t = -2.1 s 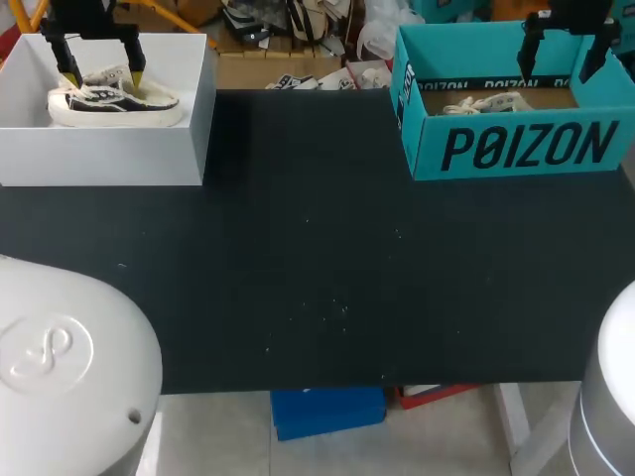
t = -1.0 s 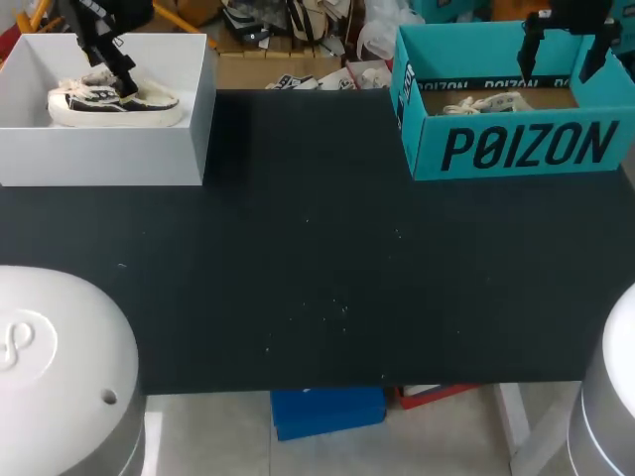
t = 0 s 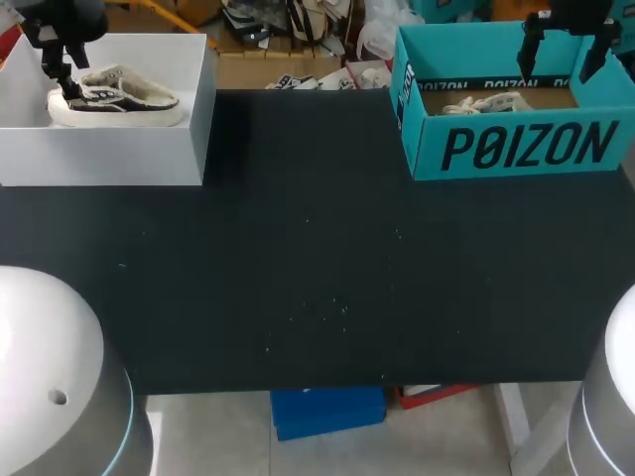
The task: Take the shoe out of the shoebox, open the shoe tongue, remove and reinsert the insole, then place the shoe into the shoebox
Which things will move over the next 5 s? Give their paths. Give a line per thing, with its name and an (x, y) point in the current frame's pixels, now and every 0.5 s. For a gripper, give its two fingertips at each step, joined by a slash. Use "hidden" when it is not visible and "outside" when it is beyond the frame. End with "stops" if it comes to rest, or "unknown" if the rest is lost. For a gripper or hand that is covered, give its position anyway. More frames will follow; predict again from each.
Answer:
black and white canvas sneaker: (115, 98) (115, 98) (114, 93) (113, 84) (112, 75) (121, 58) (144, 40) (172, 81) (193, 128) (213, 175) (240, 202)
robot's left gripper: (85, 67)/(84, 102) (93, 78)/(91, 101) (111, 87)/(109, 103) (121, 105)/(119, 116) (121, 96)/(121, 97) (123, 63)/(123, 64) (155, 47)/(155, 48) (202, 105)/(202, 105) (211, 134)/(211, 136) (232, 190)/(232, 192) (249, 214)/(249, 216)

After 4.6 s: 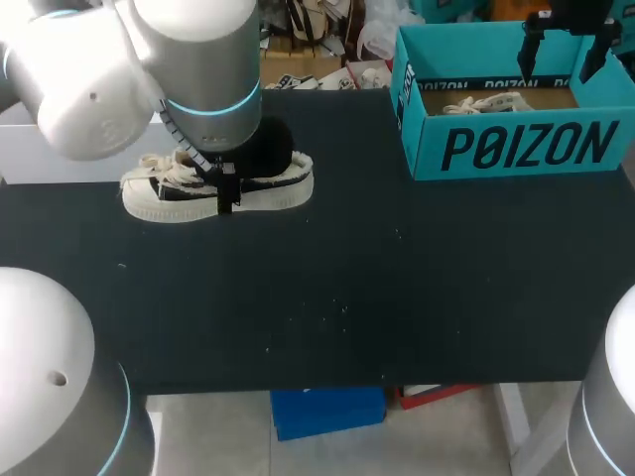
black and white canvas sneaker: (217, 184) (245, 207) (267, 226) (288, 245) stops
robot's left gripper: (233, 195)/(233, 197) (255, 219)/(255, 221) (283, 246)/(283, 247) (301, 265)/(301, 270) (311, 242)/(309, 282) (249, 213)/(251, 264) (187, 209)/(186, 259) (174, 210)/(172, 260) (174, 206)/(173, 257) (161, 201)/(160, 252) (174, 186)/(170, 233)

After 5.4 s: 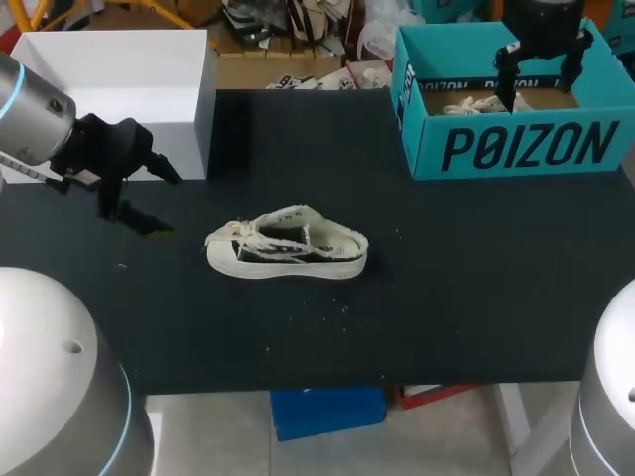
robot's right gripper: (509, 109)/(557, 93) (477, 143)/(513, 110) (478, 160)/(492, 115) (430, 209)/(427, 161) (428, 218)/(425, 168) (401, 239)/(403, 191) (373, 253)/(376, 207) (357, 260)/(358, 216) (349, 265)/(350, 223) (345, 269)/(347, 228) (344, 270)/(345, 231)

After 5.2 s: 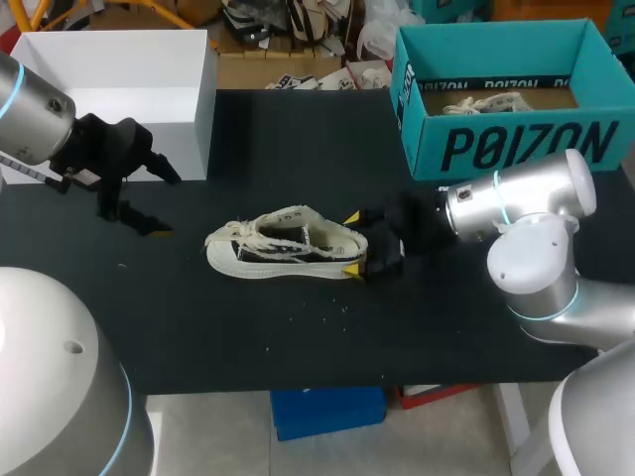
robot's left gripper: (177, 182)/(172, 228) (177, 182)/(172, 228) (177, 182)/(172, 228) (177, 182)/(172, 228) (199, 186)/(212, 227) (202, 185)/(217, 226) (196, 207)/(228, 236) (202, 204)/(247, 224) (239, 208)/(287, 228) (267, 220)/(314, 239) (269, 225)/(314, 245)

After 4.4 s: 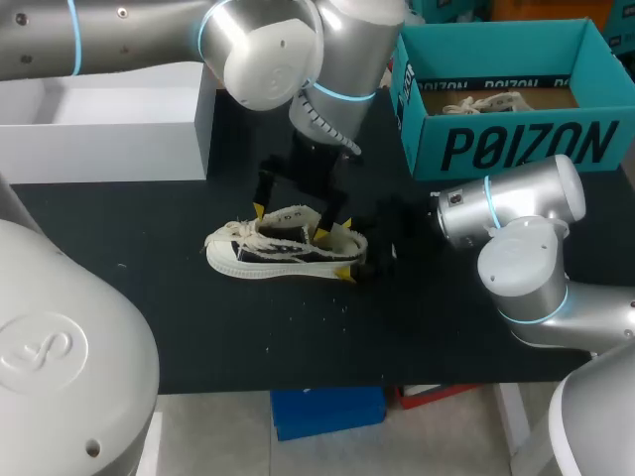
robot's left gripper: (263, 216)/(310, 235) (270, 226)/(315, 246) (263, 231)/(293, 246) (279, 232)/(280, 232) (273, 219)/(274, 219) (242, 221)/(243, 221) (203, 226)/(222, 232) (167, 230)/(218, 243) (155, 234)/(206, 245) (174, 204)/(221, 222) (243, 193)/(251, 200)

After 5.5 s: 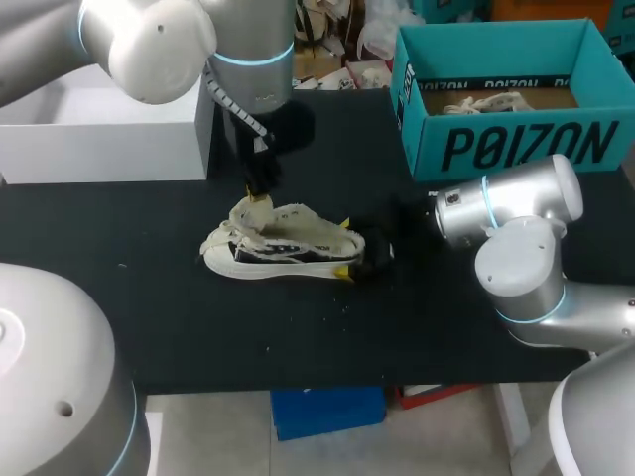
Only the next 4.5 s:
robot's left gripper: (259, 200)/(259, 200) (274, 204)/(274, 204) (271, 204)/(271, 204) (282, 223)/(282, 223) (298, 237)/(298, 237) (302, 256)/(302, 256) (306, 263)/(306, 263) (305, 265)/(305, 265) (306, 263)/(305, 269) (299, 260)/(299, 268)

